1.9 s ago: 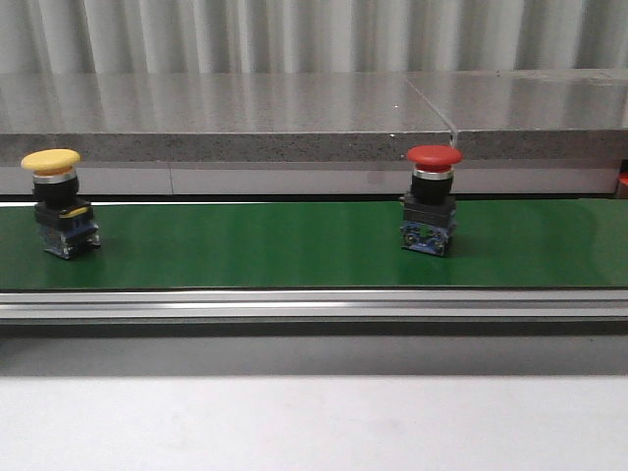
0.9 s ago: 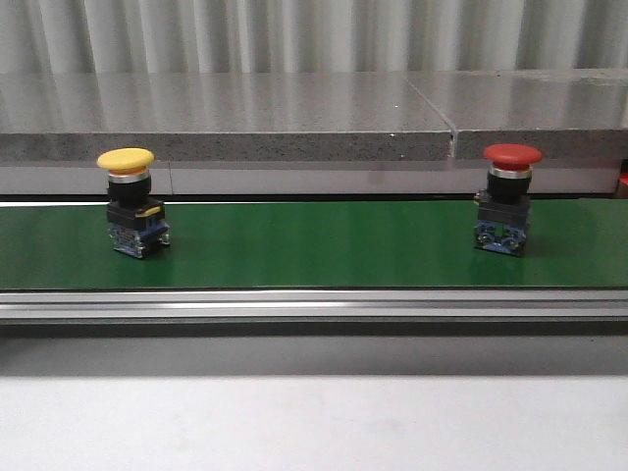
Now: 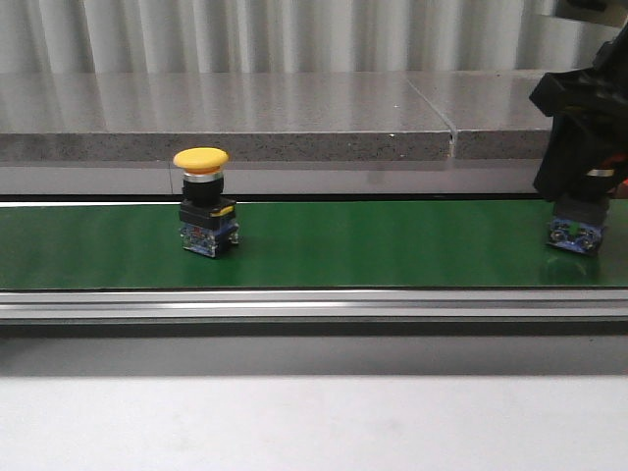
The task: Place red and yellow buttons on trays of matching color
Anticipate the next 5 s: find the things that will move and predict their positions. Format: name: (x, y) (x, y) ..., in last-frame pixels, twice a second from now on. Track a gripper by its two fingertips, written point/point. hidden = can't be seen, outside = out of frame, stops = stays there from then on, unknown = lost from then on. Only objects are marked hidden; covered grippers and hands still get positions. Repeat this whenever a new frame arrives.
yellow push button: (206, 201) (244, 201) (284, 201) (321, 200) (357, 200) (394, 200) (434, 200) (472, 200) (511, 200) (543, 192) (594, 168)
robot's right gripper: (549, 185)/(583, 188) outside outside outside outside outside outside outside (553, 145)/(600, 146) (528, 189)/(555, 188) (568, 157)/(601, 157)

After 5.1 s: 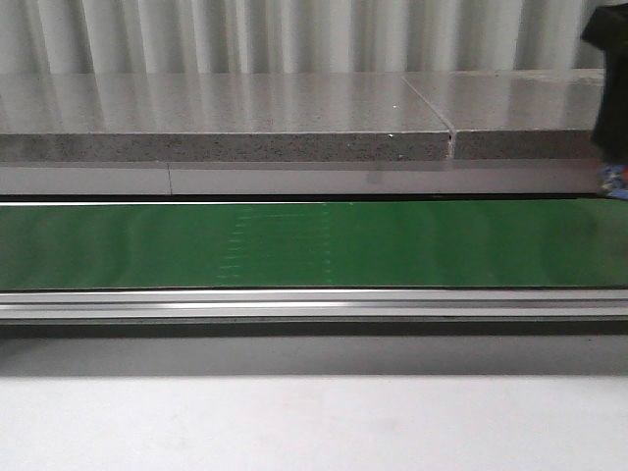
robot's right gripper: (612, 137)/outside outside stops

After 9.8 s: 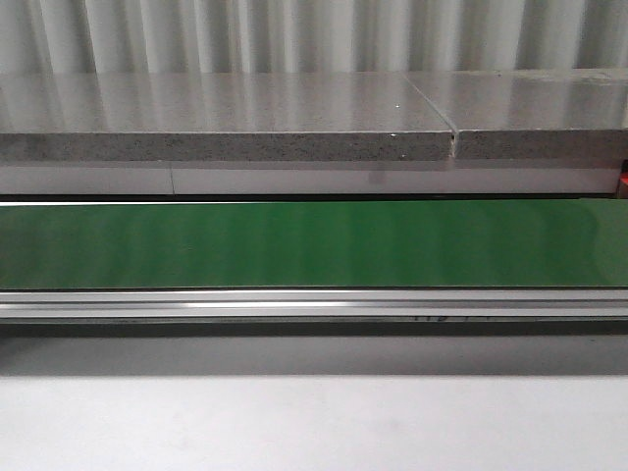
red push button: hidden hidden (20, 195) (53, 194) (90, 194) (130, 193) (166, 193) (203, 193) (238, 192) (275, 192) (311, 192)

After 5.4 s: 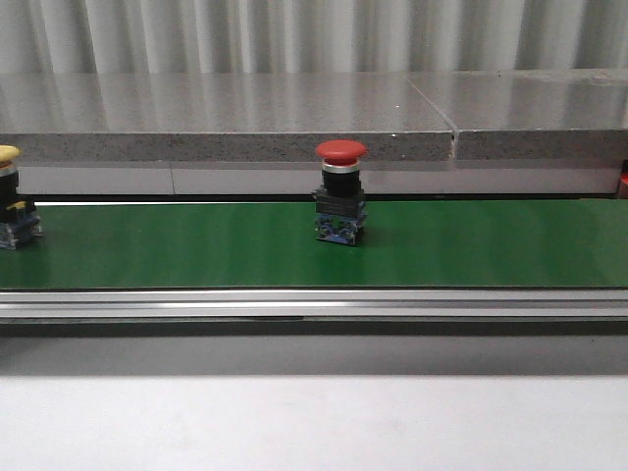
red push button: (341, 192) (377, 191) (414, 191) (449, 191) (487, 190) (525, 190) (542, 188) hidden hidden hidden hidden
yellow push button: (7, 198) (38, 197) (73, 196) (107, 196) (143, 196) (179, 195) (216, 195) (252, 195) (287, 194) (327, 194) (364, 193)
robot's right gripper: outside outside outside outside (595, 140)/outside (513, 165)/(579, 157) (541, 158)/(578, 155) outside outside outside outside

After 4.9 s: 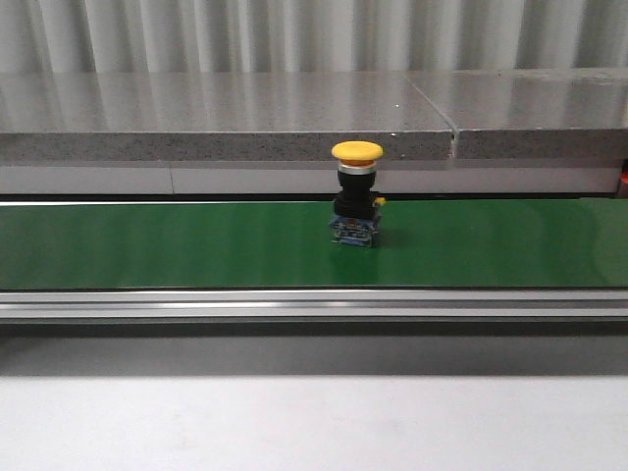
yellow push button: (356, 193) (394, 193) (427, 193) (462, 192) (501, 192) (543, 192) (581, 191) (600, 184) hidden hidden hidden
robot's right gripper: outside outside outside outside outside (593, 151)/outside (550, 180)/(594, 175) (598, 144)/outside outside stops

